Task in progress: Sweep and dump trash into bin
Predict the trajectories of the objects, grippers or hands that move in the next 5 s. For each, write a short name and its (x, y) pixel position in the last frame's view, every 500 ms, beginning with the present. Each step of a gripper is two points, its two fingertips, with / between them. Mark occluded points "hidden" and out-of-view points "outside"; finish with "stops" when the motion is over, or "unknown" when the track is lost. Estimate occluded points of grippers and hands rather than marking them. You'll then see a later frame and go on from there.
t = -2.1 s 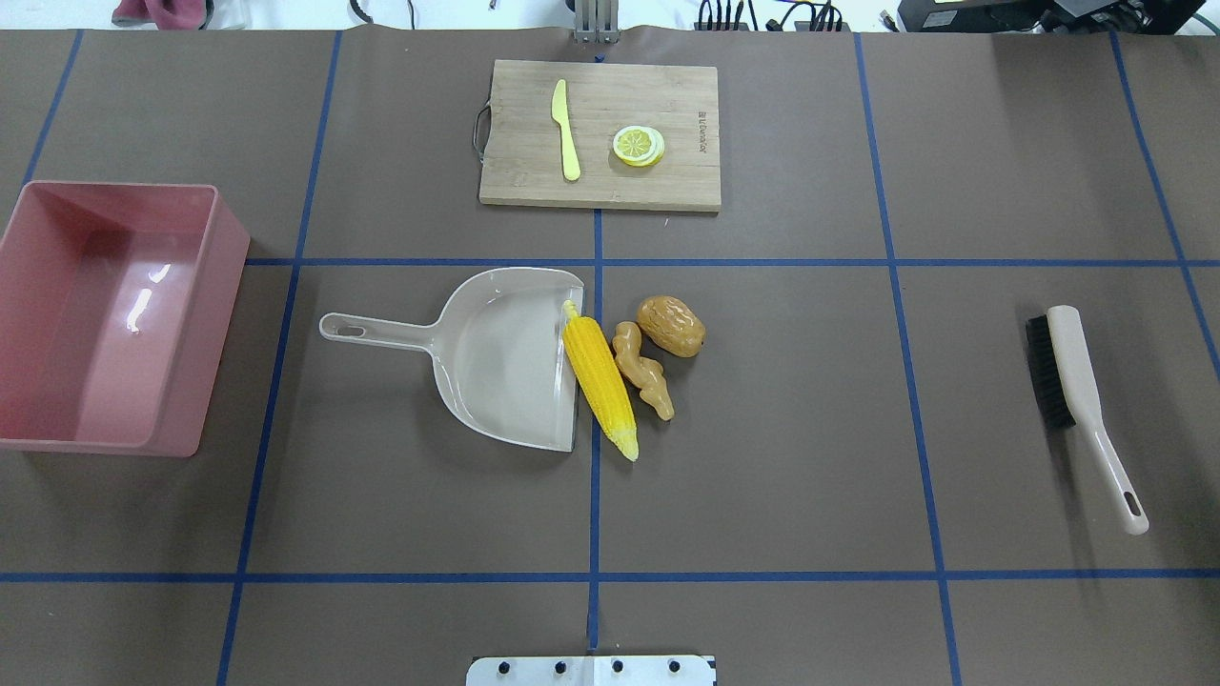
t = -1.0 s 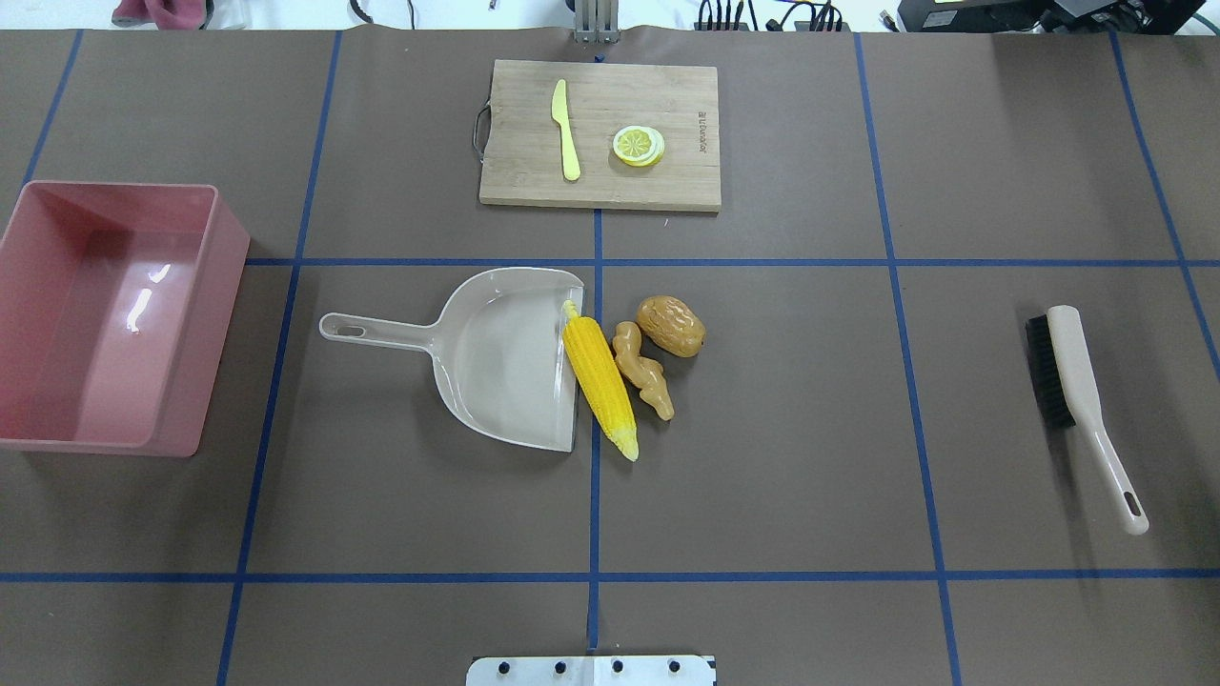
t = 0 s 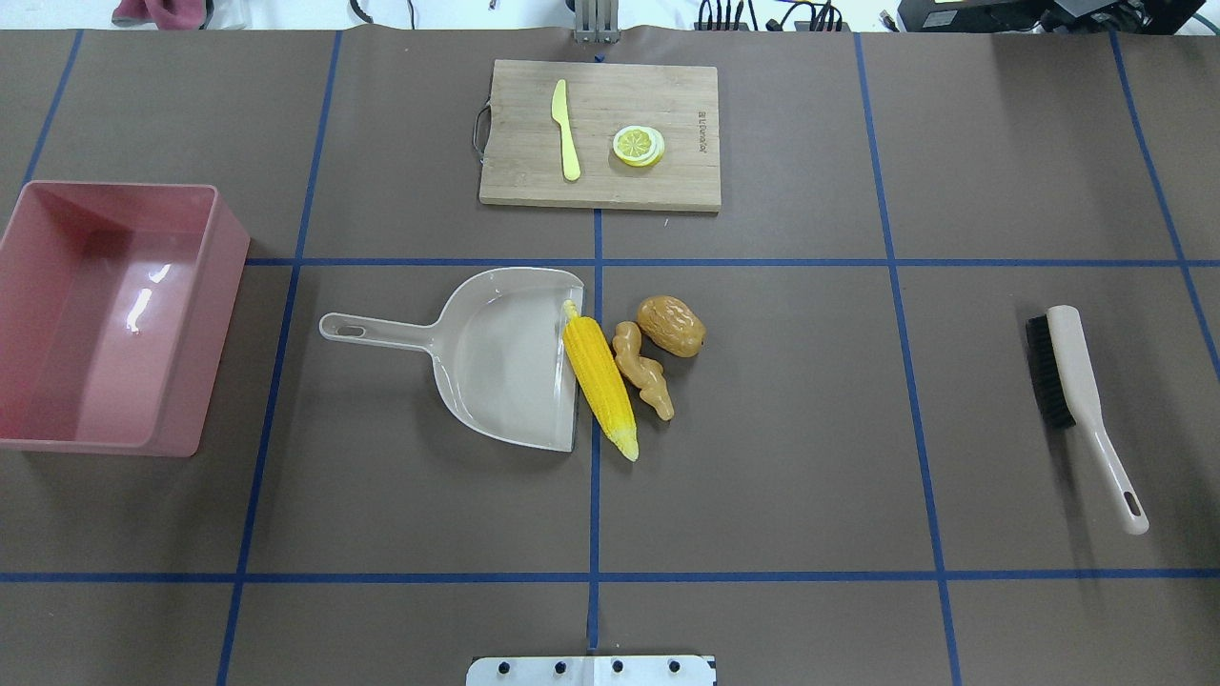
robot's left gripper: outside outside outside outside (86, 233)/(119, 292) (238, 259)/(252, 331) (300, 259)/(299, 337) (346, 300)/(340, 370) (364, 295)/(362, 366) (370, 287)/(374, 358) (380, 288)/(380, 362)
robot's right gripper: outside outside outside (1200, 303)/outside (1197, 311)/outside (1095, 358)/(1173, 366) (1044, 417)/(1123, 430) (1067, 449)/(1148, 462) (1083, 474)/(1156, 486) (1068, 491)/(1113, 499) (1059, 501)/(1081, 504)

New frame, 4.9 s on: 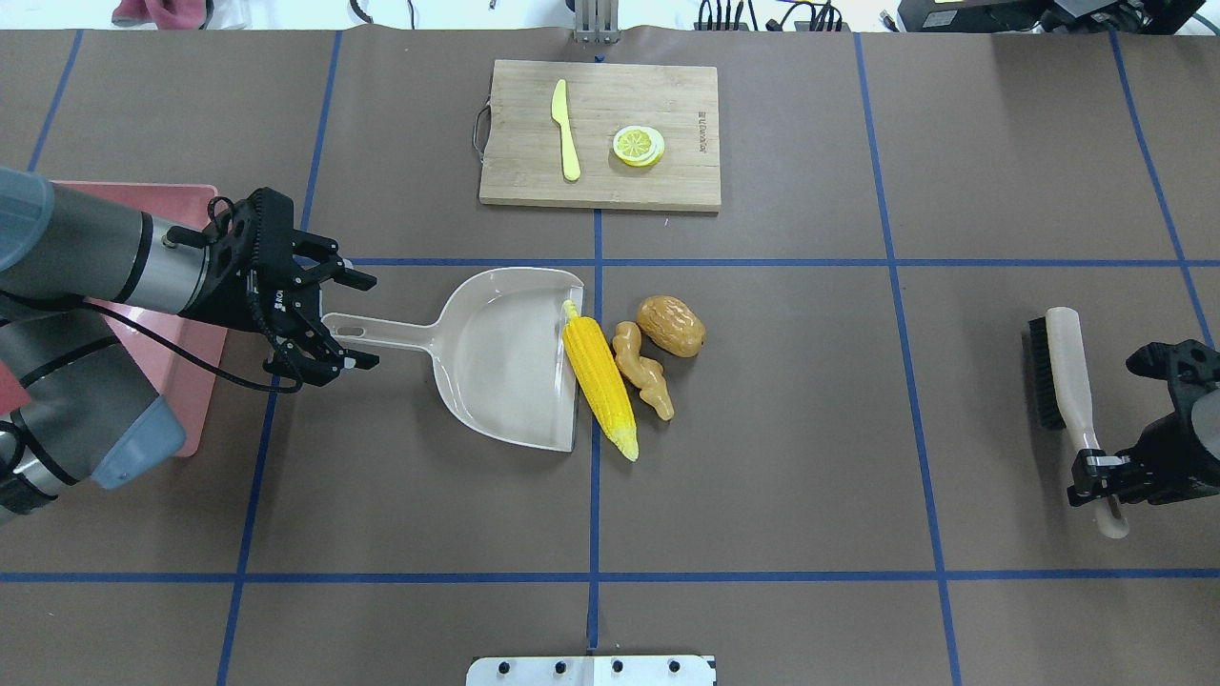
white brush with black bristles: (1071, 406) (945, 404) (810, 420) (757, 401) (722, 396) (681, 396) (649, 396) (614, 394) (588, 394) (555, 391) (542, 367)
yellow corn cob: (600, 383) (600, 383) (600, 383) (600, 383) (598, 384) (584, 387) (560, 398) (537, 410) stops
tan ginger root: (642, 372) (642, 372) (642, 372) (642, 372) (641, 372) (629, 372) (598, 379) (559, 382) (534, 375) (500, 368) (495, 368)
brown potato: (671, 326) (671, 326) (671, 326) (671, 326) (662, 325) (629, 320) (598, 323) (563, 325) (539, 321) (509, 315) (501, 316)
robot's left gripper: (380, 288)/(381, 361) (381, 300)/(382, 365) (405, 307)/(406, 371) (413, 308)/(414, 370) (414, 313)/(415, 374) stops
robot's right gripper: (1062, 500)/(1084, 503) (961, 506)/(984, 506) (807, 528)/(831, 526) (761, 499)/(784, 497) (722, 489)/(744, 487) (681, 488)/(703, 486) (647, 490)/(669, 488) (612, 489)/(634, 486) (577, 489)/(600, 486) (547, 487)/(570, 484) (522, 478)/(545, 476)

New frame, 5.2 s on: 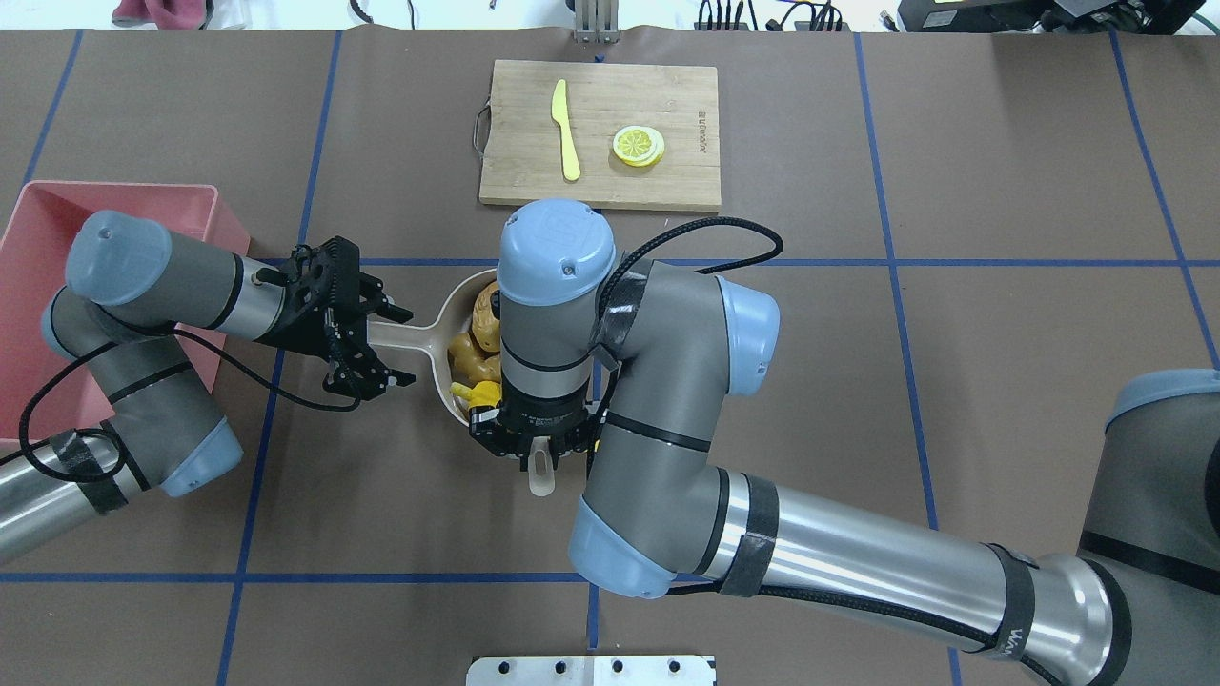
white dustpan: (488, 354) (488, 354) (488, 354) (486, 351) (486, 343) (487, 330) (442, 292) (330, 264) (174, 281) (58, 308) (4, 328)
white brush with black bristles: (538, 356) (573, 342) (758, 306) (897, 316) (1022, 333) (1136, 375) (1165, 396) (1175, 405) stops
yellow corn cob: (534, 417) (534, 417) (534, 417) (537, 414) (544, 394) (547, 383) (511, 351) (410, 332) (261, 353) (126, 365) (28, 352)
tan ginger root: (494, 368) (496, 368) (497, 368) (496, 366) (498, 354) (498, 345) (458, 313) (354, 291) (206, 311) (82, 330) (2, 332)
brown potato: (498, 316) (498, 316) (499, 314) (496, 313) (492, 305) (494, 292) (453, 254) (350, 228) (208, 247) (132, 265) hidden
robot's left gripper: (417, 320)/(418, 378) (418, 320)/(419, 379) (420, 324)/(421, 376) (424, 338)/(424, 364) (424, 340)/(425, 363) (425, 329)/(426, 353) (390, 300)/(393, 325) (250, 271)/(256, 299) (91, 289)/(95, 318) outside outside
robot's right gripper: (520, 468)/(544, 466) (555, 443)/(581, 442) (759, 410)/(784, 409) (941, 422)/(965, 423) (1090, 453)/(1114, 455) (1137, 476)/(1158, 477) (1175, 495)/(1195, 496) (1183, 501)/(1203, 502) (1181, 501)/(1211, 503) (1187, 469)/outside outside

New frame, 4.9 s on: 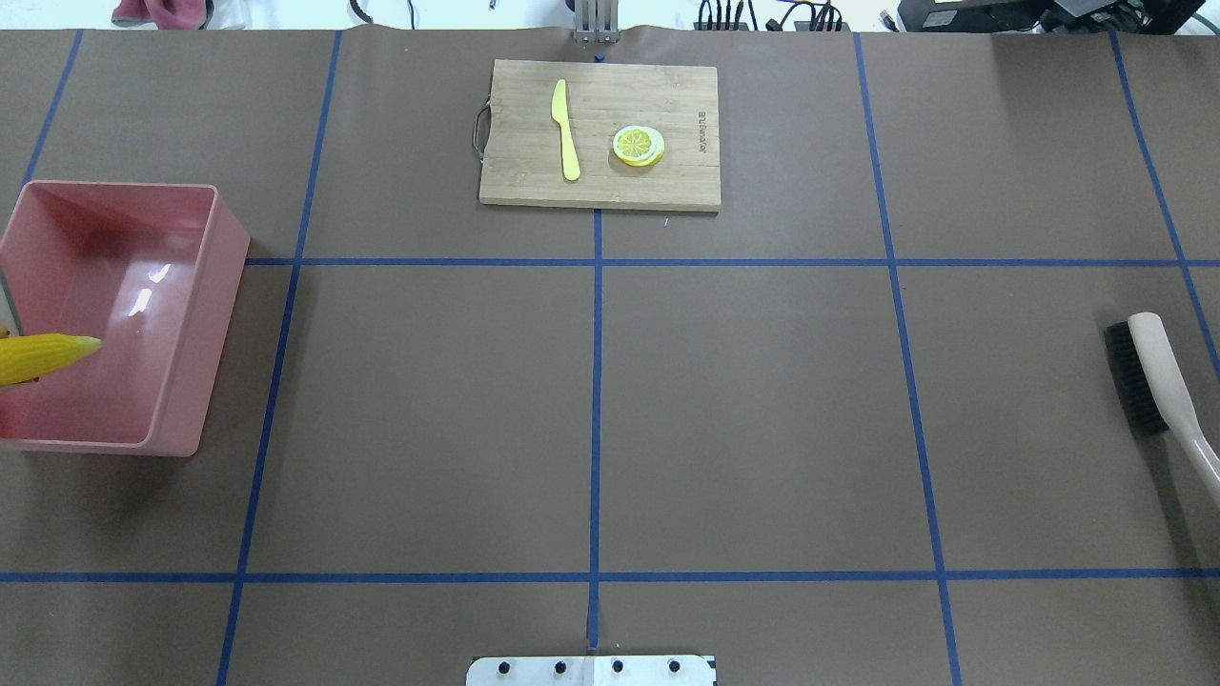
white dustpan: (4, 328) hidden hidden (6, 257) (8, 250) (86, 271) (213, 309) (340, 347) (432, 381) (470, 372) (494, 355)
yellow corn cob: (29, 356) (20, 322) (35, 305) (118, 376) (119, 381) stops
tan ginger root: (2, 332) hidden hidden (61, 332) (61, 346) (60, 353) (59, 354) (57, 354) hidden (57, 354) (57, 354)
brown potato: hidden hidden (61, 255) (182, 280) (169, 291) (162, 296) (162, 298) (162, 299) (162, 299) (162, 299) hidden
robot's left gripper: outside outside outside outside outside outside (63, 249)/(60, 281) (274, 313)/(266, 341) (368, 346)/(360, 372) (415, 341)/(412, 365) (435, 339)/(433, 363)

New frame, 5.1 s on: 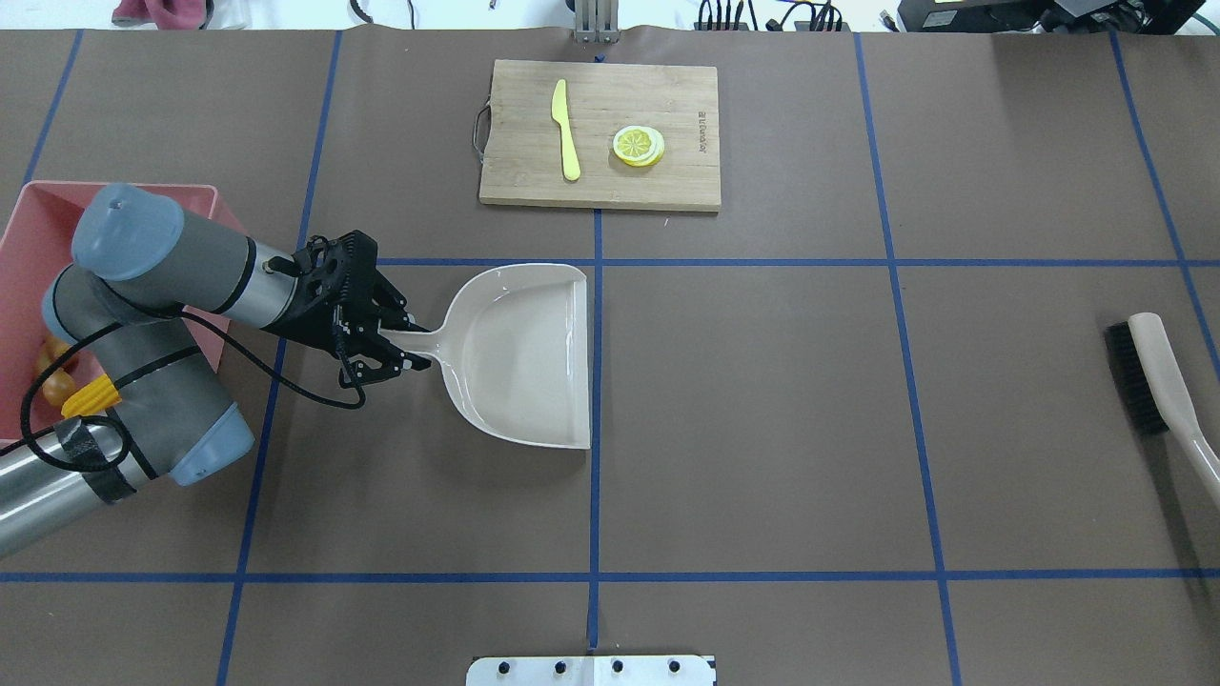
robot's left gripper: (435, 340)/(433, 364) (431, 343)/(427, 367) (432, 342)/(428, 366) (438, 339)/(434, 363) (441, 337)/(437, 361) (440, 337)/(437, 361) (436, 326)/(429, 372) (433, 308)/(424, 376) (381, 256)/(381, 328) (262, 177)/(286, 246) (47, 104)/(100, 167)

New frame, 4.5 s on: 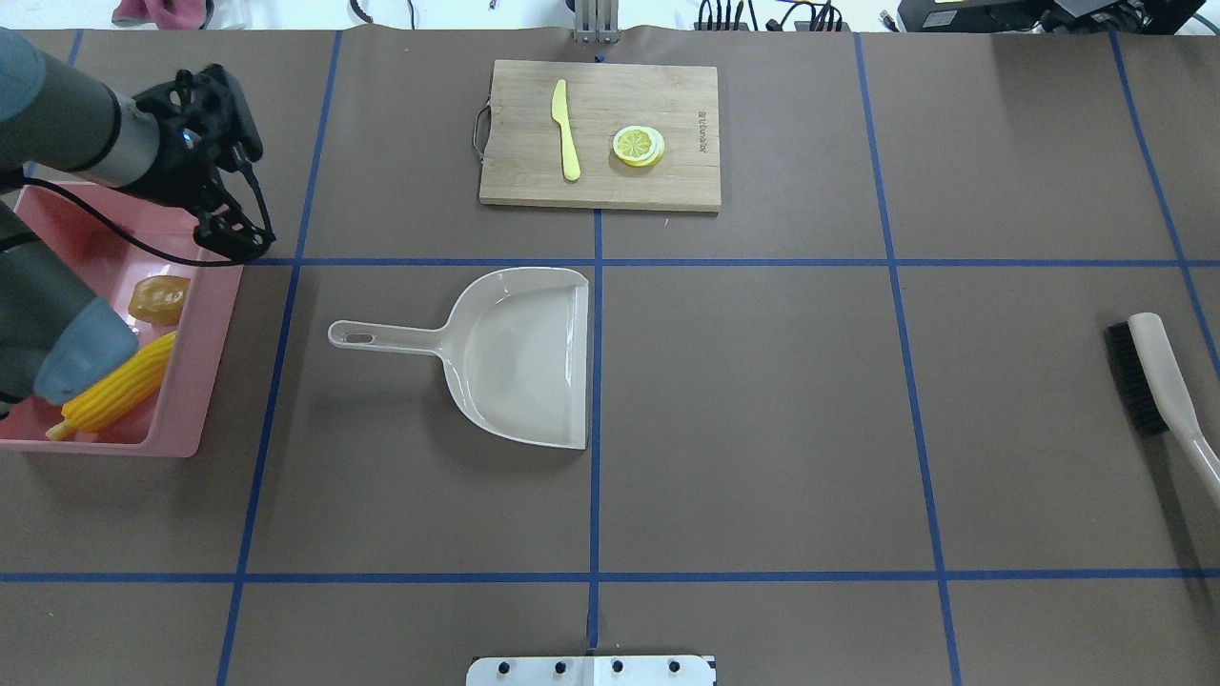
robot's left gripper: (252, 172)/(277, 241) (31, 102)/(86, 164) outside outside outside outside outside outside stops

